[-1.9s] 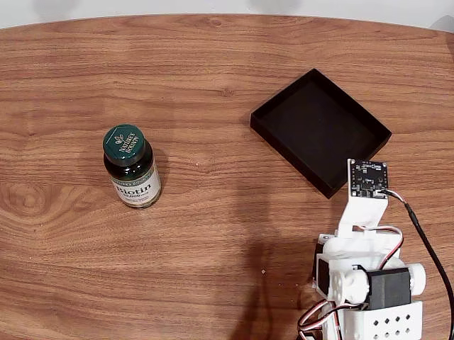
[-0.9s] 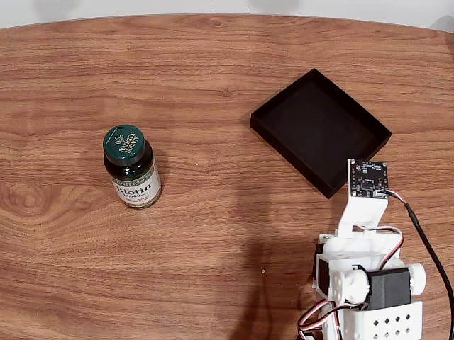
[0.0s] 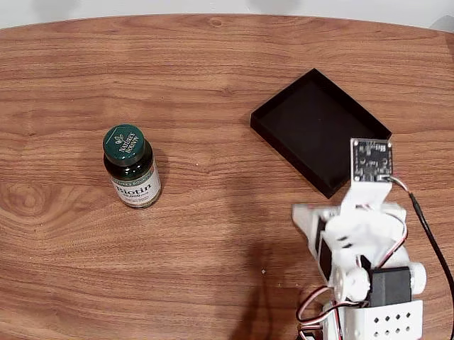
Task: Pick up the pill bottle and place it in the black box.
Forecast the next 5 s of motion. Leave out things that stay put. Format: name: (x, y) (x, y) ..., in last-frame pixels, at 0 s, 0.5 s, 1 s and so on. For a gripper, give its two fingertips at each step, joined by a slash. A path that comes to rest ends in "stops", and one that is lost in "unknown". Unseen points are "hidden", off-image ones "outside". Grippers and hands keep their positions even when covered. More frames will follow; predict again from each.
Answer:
green-capped pill bottle: (132, 167) (132, 167) (132, 167) (132, 167) (132, 167) (132, 167) (132, 166) (132, 164) (133, 161) (136, 151) (141, 148)
gripper: (401, 33)/(360, 33) (366, 21)/(295, 27) (303, 33)/(218, 56) (247, 56)/(159, 95) (245, 64)/(152, 108) (215, 57)/(140, 93) (195, 61)/(120, 100) (177, 78)/(104, 121) (178, 72)/(109, 109) (181, 74)/(134, 97) (182, 77)/(137, 100)

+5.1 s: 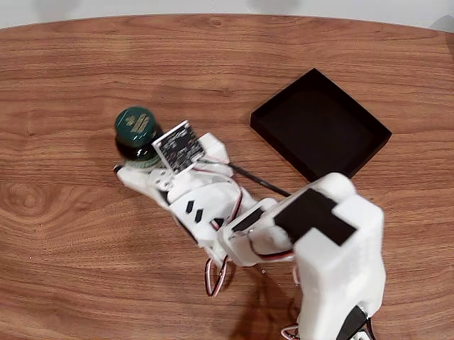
green-capped pill bottle: (143, 148) (199, 101) (256, 93) (314, 85) (327, 83) (324, 90) (322, 84) stops
gripper: (187, 72)/(141, 94) (277, 28)/(222, 41) (380, 26)/(323, 18) (407, 25)/(358, 12) (398, 36)/(355, 25) (391, 42)/(350, 33) (388, 45)/(347, 37) (388, 45)/(345, 37) (387, 50)/(329, 40) (417, 37)/(344, 20) (416, 9)/outside

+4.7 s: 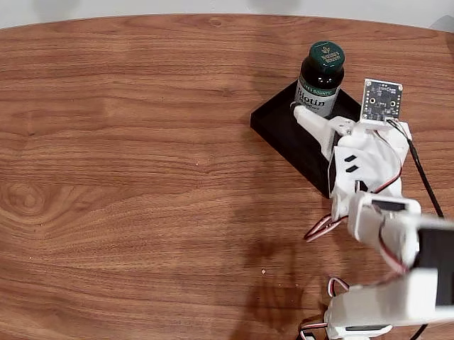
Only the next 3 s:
gripper: (425, 25)/(349, 9) (408, 3)/outside (384, 15)/(336, 17) (398, 51)/(375, 51) (401, 66)/(401, 66) (401, 62)/(401, 62) (401, 62)/(401, 62)

